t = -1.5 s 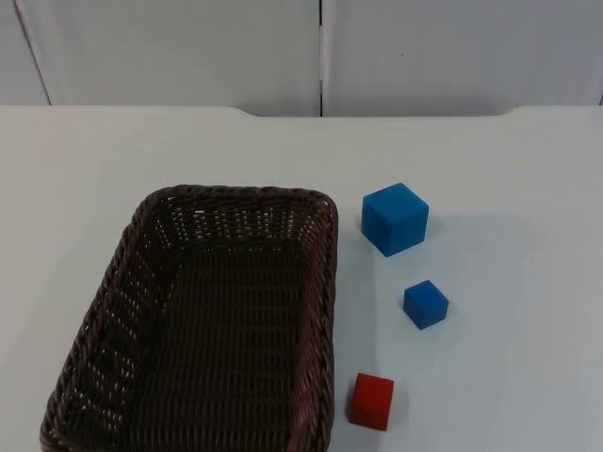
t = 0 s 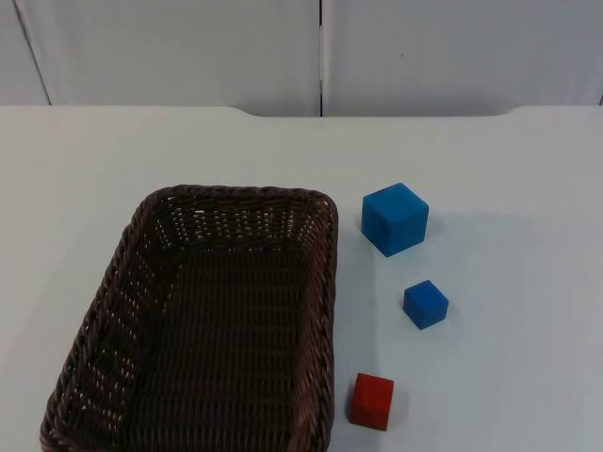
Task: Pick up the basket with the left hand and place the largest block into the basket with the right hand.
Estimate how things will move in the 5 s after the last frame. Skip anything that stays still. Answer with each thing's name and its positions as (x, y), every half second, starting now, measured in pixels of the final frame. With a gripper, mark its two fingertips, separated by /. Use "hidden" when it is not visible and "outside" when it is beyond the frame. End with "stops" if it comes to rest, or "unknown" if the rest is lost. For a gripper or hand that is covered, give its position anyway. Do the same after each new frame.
dark brown wicker basket: (202, 325) (202, 325) (202, 325) (202, 325) (202, 325) (202, 325) (202, 325) (202, 325) (202, 325) (209, 328) (208, 286)
robot's left gripper: outside outside outside outside/(25, 129) (0, 136)/(101, 125) (52, 214)/(142, 206) (75, 292)/(158, 283) (99, 338)/(181, 330) (102, 352)/(175, 344) (140, 349)/(151, 347) (141, 293)/(153, 291)

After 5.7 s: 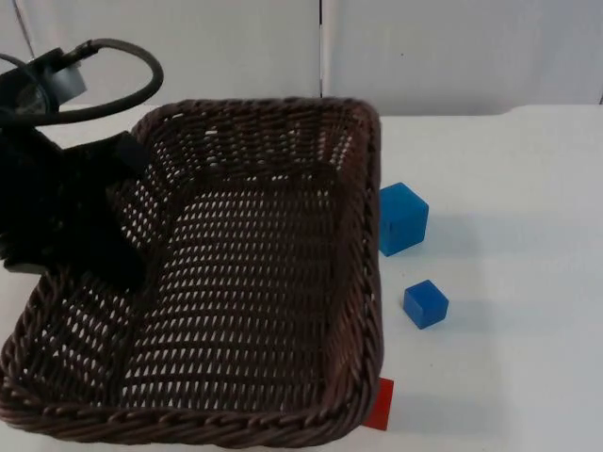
dark brown wicker basket: (209, 274) (190, 295) (189, 295) (190, 296) (190, 298) (189, 299) (187, 301) stops
robot's left gripper: (138, 285)/(151, 280) (105, 302)/(118, 299) (104, 302)/(117, 299) (103, 303)/(117, 299) (103, 303)/(117, 299) (103, 307)/(117, 303) (103, 307)/(117, 303) (98, 310)/(112, 306) stops
robot's right gripper: outside outside outside outside outside outside outside outside (495, 159)/(568, 142) (389, 201)/(450, 170) (363, 212)/(422, 182)

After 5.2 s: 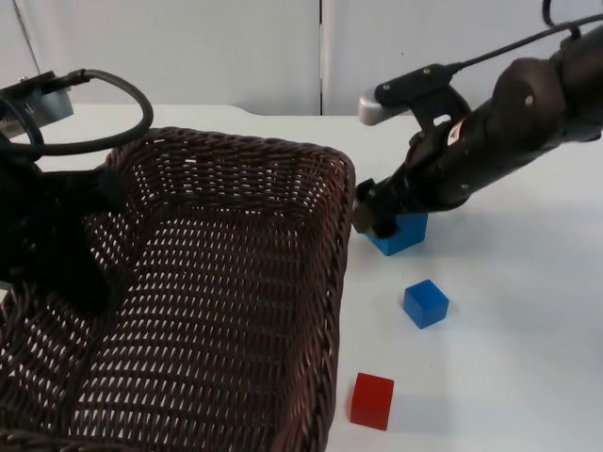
large blue cube: (395, 219) (403, 192) (411, 164) (412, 123) (405, 59) (393, 1) (316, 24) (276, 100) (241, 198) (222, 237) (222, 242)
robot's right gripper: (361, 224)/(418, 194) (358, 222)/(414, 193) (377, 226)/(408, 211) (407, 67)/(444, 49) outside outside outside (250, 92)/(294, 73) (208, 211)/(248, 185) (186, 243)/(226, 212) (185, 232)/(241, 184)

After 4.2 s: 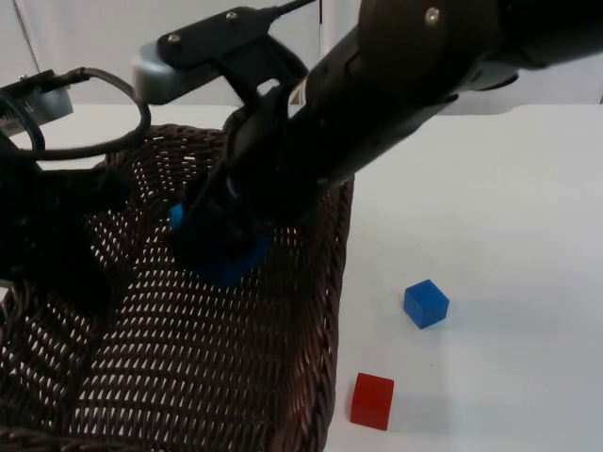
dark brown wicker basket: (183, 299) (182, 299) (182, 300) (182, 297) (182, 282) (207, 237) (239, 231) (246, 234) stops
large blue cube: (221, 234) (222, 239) (222, 244) (222, 244) (220, 228) (239, 198) (265, 200) (273, 205) stops
robot's left gripper: (98, 304)/(112, 301) (98, 305)/(111, 301) (98, 305)/(111, 301) (98, 305)/(111, 301) (99, 288)/(112, 285) (135, 249)/(146, 246) (180, 233)/(190, 230) (184, 247)/(201, 242) (162, 235)/(232, 214) (145, 140)/(220, 120) (132, 144)/(210, 123)
robot's right gripper: (188, 243)/(227, 213) (178, 251)/(234, 207) (194, 188)/(251, 137) (224, 32)/outside outside outside outside outside outside outside outside

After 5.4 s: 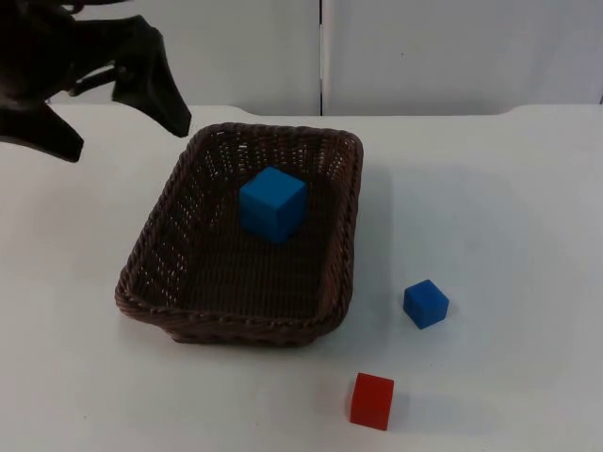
robot's left gripper: (98, 147)/(185, 126) (23, 123)/(127, 100) outside/(58, 15) outside outside outside outside outside outside outside outside

